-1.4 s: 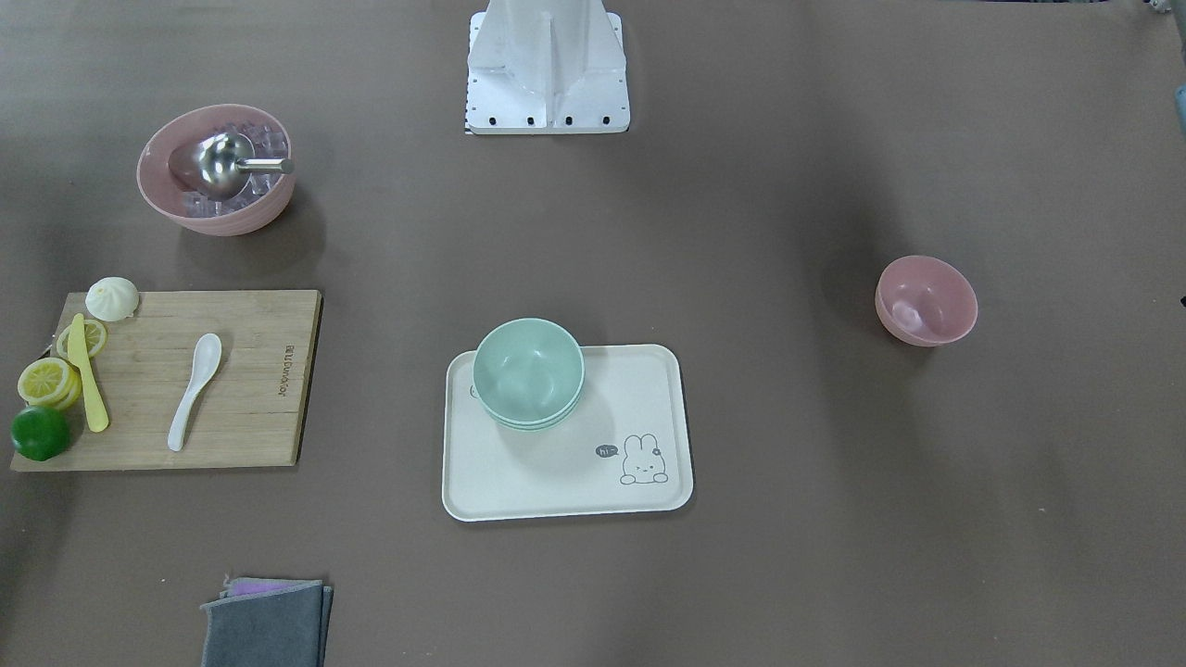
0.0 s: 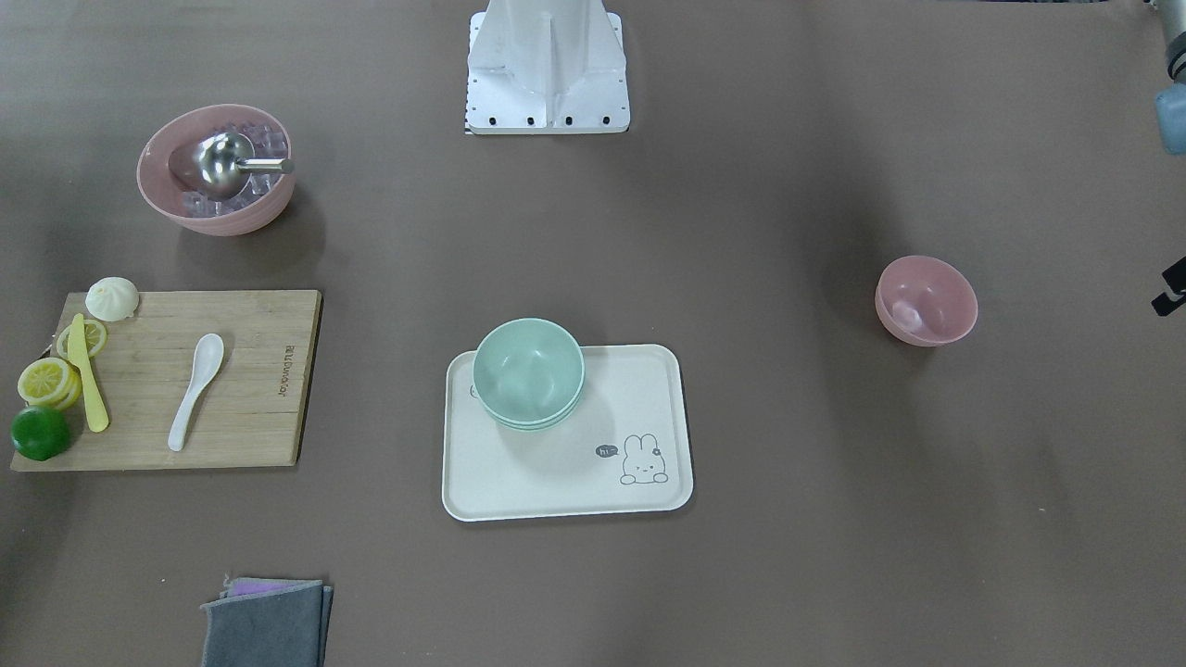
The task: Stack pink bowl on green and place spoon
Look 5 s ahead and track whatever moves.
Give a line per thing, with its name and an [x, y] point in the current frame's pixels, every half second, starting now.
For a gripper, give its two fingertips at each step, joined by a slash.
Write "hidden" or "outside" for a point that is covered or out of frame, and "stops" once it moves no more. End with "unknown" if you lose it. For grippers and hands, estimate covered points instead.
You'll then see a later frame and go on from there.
small pink bowl: [927, 300] [927, 300] [927, 300] [927, 300] [927, 300] [927, 300] [927, 300] [910, 299] [885, 297] [786, 310] [668, 328]
robot's left gripper: outside/[1163, 311] outside/[1141, 319] outside/[1135, 320] outside/[1125, 317] outside/[1118, 320] [1084, 333]/[1020, 327] [1002, 323]/[946, 319] [986, 312]/[947, 309] [940, 302]/[937, 301] [809, 328]/[806, 328] [656, 328]/[653, 328]
robot's right gripper: outside outside outside outside [115, 317]/[37, 338] [150, 349]/[74, 362] [163, 368]/[85, 382] [171, 371]/[93, 385] [171, 376]/[93, 390] [182, 403]/[106, 410] [202, 407]/[134, 406]

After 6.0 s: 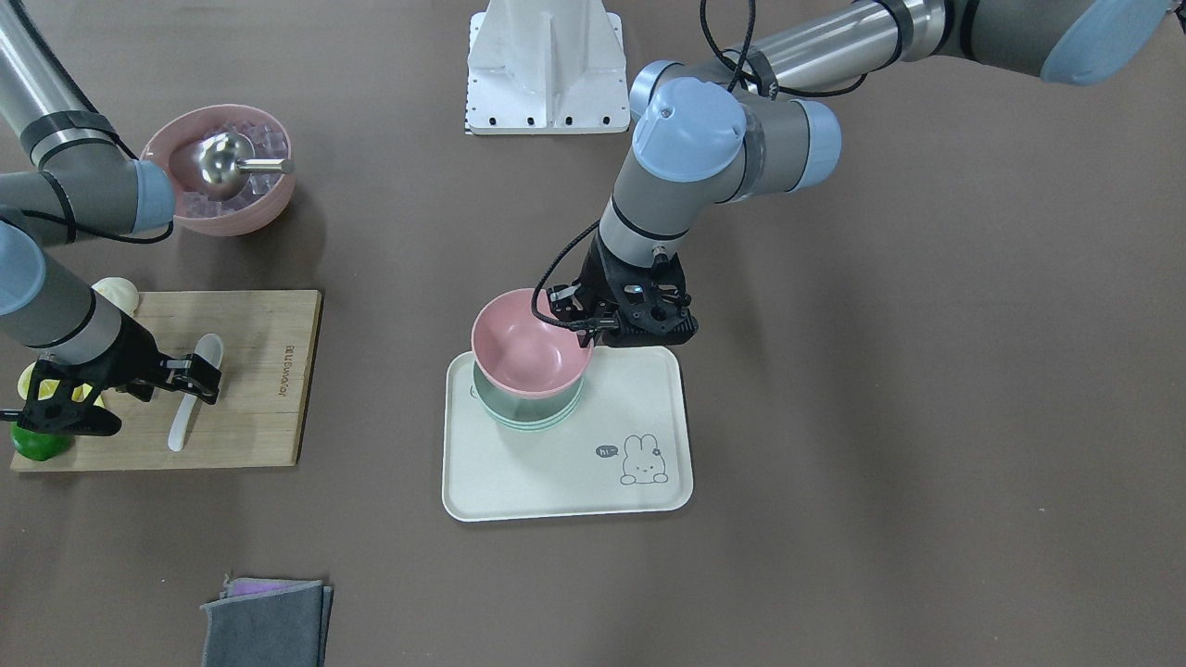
white spoon: [196, 385] [216, 393] [235, 401] [358, 397] [505, 390] stops
robot's left gripper: [590, 340]/[587, 340] [595, 344]/[575, 344] [649, 319]/[583, 317] [751, 293]/[690, 291] [775, 278]/[716, 279] [795, 276]/[735, 280] [947, 304]/[880, 302] [1125, 298]/[1056, 298] outside/[1168, 304] stops
robot's right gripper: [214, 400]/[154, 397] [200, 401]/[182, 399] [227, 413]/[222, 412] [398, 418]/[393, 416] [519, 412]/[513, 409] [516, 406]/[463, 391] [219, 417]/[148, 409] outside outside outside outside

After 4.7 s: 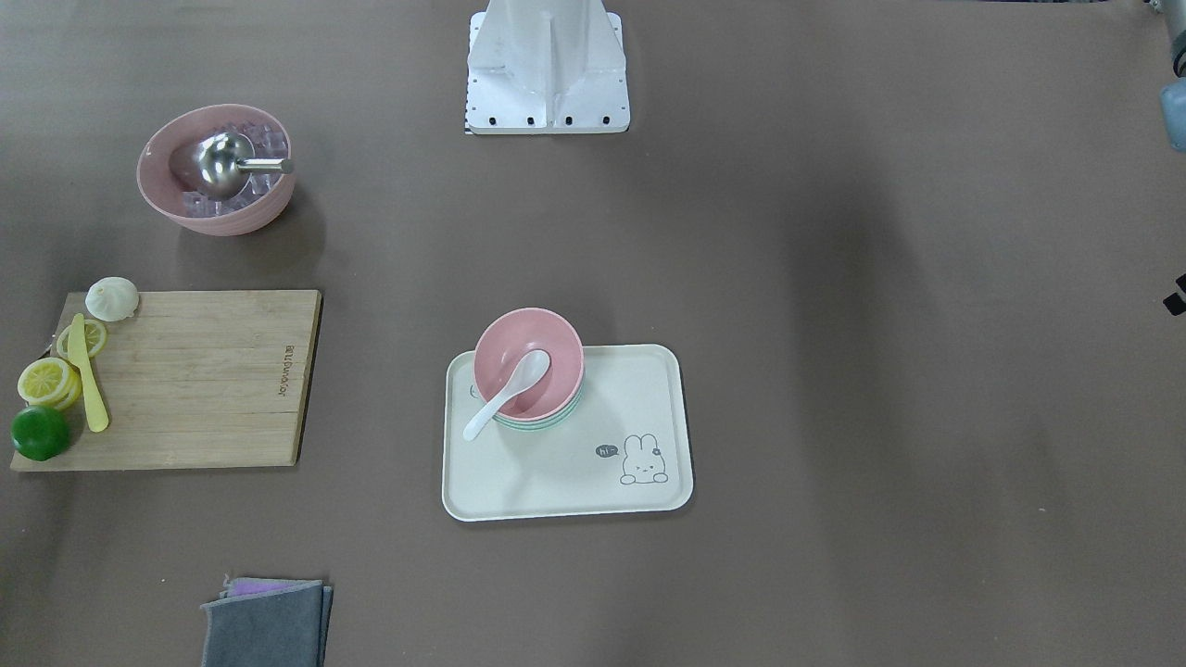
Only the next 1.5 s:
robot's left gripper: outside/[1174, 309] outside/[1156, 303] outside/[1137, 298] [1170, 295]/[1107, 288]

